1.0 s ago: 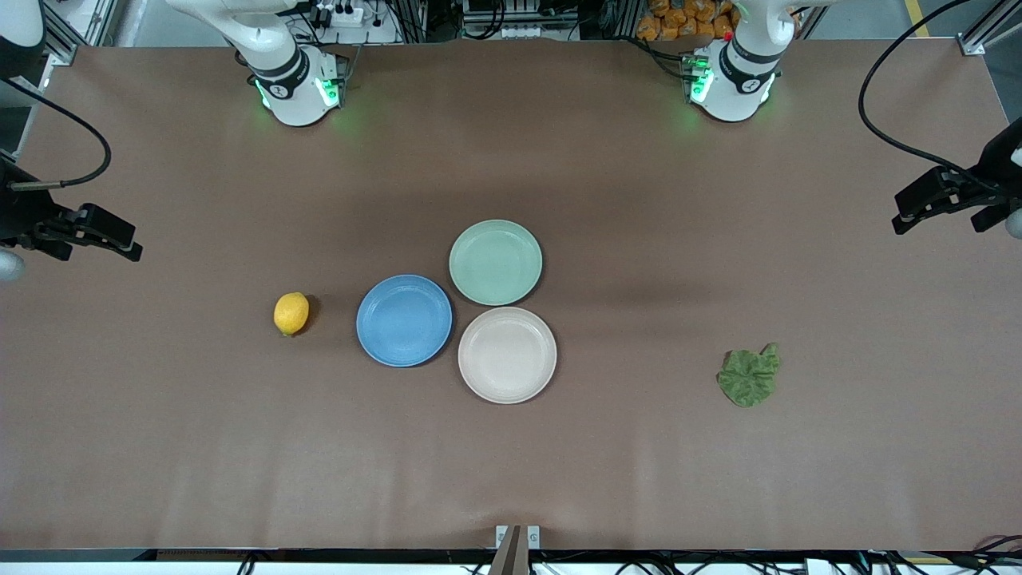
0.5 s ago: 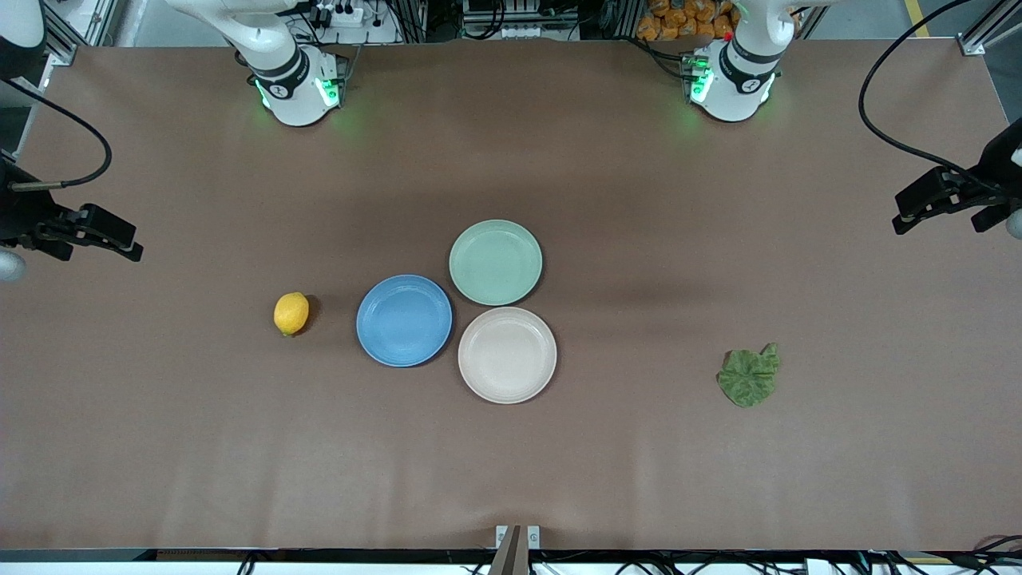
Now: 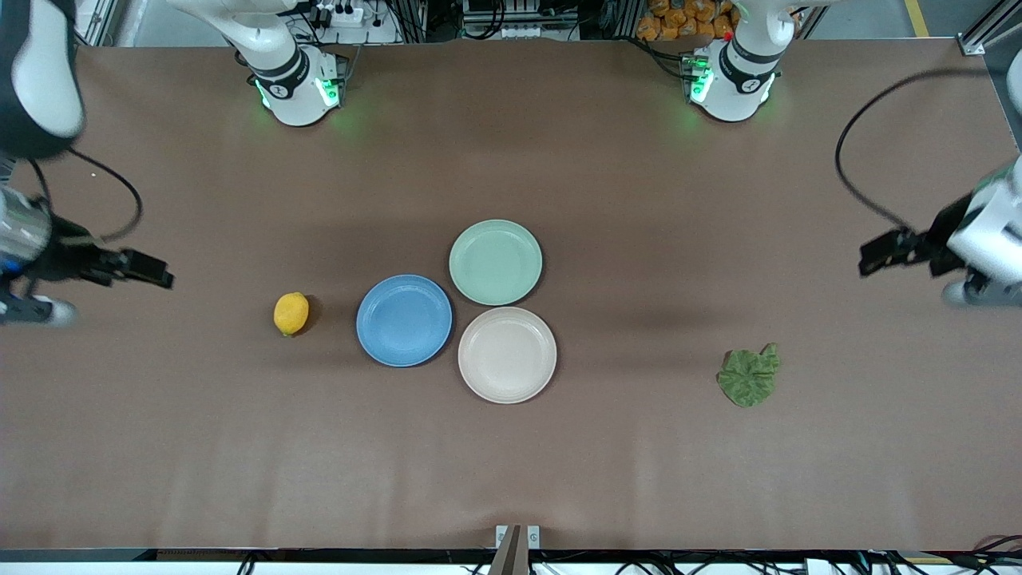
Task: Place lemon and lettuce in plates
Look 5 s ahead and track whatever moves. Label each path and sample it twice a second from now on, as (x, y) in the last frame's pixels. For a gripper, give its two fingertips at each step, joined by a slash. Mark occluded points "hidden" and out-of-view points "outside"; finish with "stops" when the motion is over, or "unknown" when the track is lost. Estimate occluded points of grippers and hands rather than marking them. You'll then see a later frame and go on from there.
yellow lemon: (291, 313) (291, 313) (291, 313) (291, 313) (291, 313) (298, 312) (320, 314) (343, 316) (376, 322) (394, 326) (392, 334)
green lettuce leaf: (749, 375) (749, 375) (749, 375) (749, 375) (749, 375) (748, 376) (739, 378) (729, 380) (693, 375) (610, 350) (531, 342)
robot's left gripper: (864, 271)/(929, 270) (834, 319)/(892, 319) (838, 320)/(896, 319) (819, 343)/(871, 341) (787, 353)/(833, 351) (758, 367)/(801, 366) (742, 372)/(780, 371) (735, 377)/(748, 378) (688, 380)/(690, 380) (594, 355)/(595, 355) (511, 340)/(512, 340)
robot's right gripper: (112, 279)/(167, 281) (209, 313)/(251, 317) (257, 317)/(296, 320) (265, 317)/(303, 321) (269, 317)/(307, 321) (282, 315)/(309, 318) (288, 313)/(313, 315) (303, 313)/(329, 316) (364, 328)/(389, 334) (380, 327)/(406, 334) (337, 327)/(374, 336)

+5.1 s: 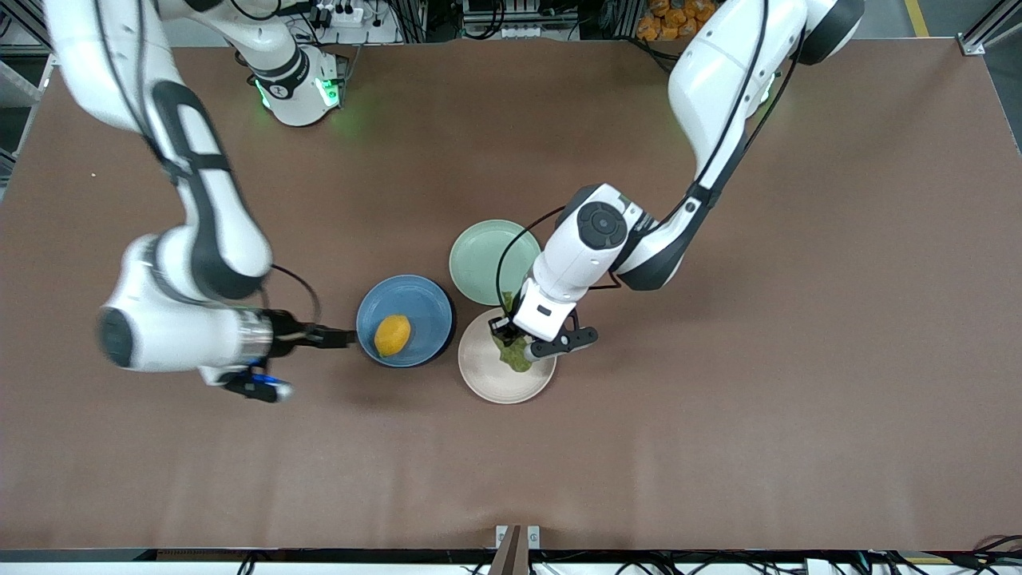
green lettuce leaf: (516, 340) (504, 350) (493, 359) stops
robot's left gripper: (505, 341)/(507, 341) (511, 361)/(532, 354) (540, 378)/(581, 362) (668, 346)/(722, 335) (804, 289)/(867, 281) (848, 254)/(913, 242) (831, 233)/(897, 224) (861, 231)/(921, 223) (861, 212)/(921, 204) (866, 211)/(930, 201) (861, 206)/(927, 196)
robot's right gripper: (316, 327)/(353, 335) (183, 306)/(231, 308) (96, 253)/(159, 253) (79, 244)/(144, 245) (73, 242)/(138, 243) (65, 236)/(133, 236) (62, 228)/(131, 228) (63, 234)/(132, 233) stops

